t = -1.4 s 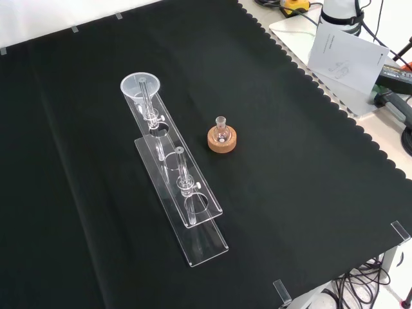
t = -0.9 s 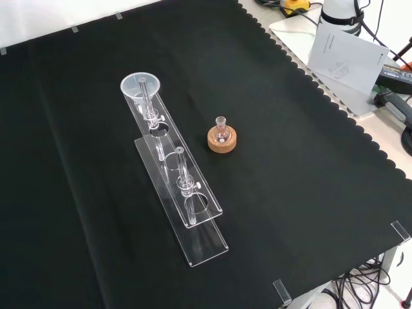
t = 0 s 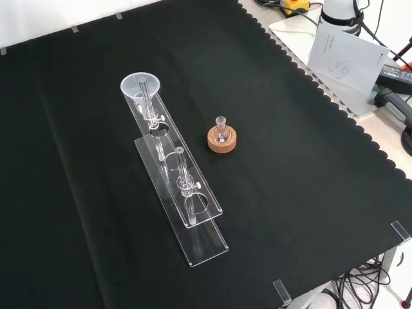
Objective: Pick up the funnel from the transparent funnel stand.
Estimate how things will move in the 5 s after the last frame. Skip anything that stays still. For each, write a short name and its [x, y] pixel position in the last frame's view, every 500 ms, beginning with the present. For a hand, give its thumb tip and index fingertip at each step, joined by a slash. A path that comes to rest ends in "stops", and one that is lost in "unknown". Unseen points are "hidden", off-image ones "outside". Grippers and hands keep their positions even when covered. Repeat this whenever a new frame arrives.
white and black robot hand: outside outside outside [171, 68]/[112, 61] [171, 83]/[111, 80] [171, 90]/[111, 90] [167, 96]/[108, 96] [162, 96]/[106, 98] [158, 96]/[107, 98] [160, 93]/[113, 95] [162, 91]/[117, 91]

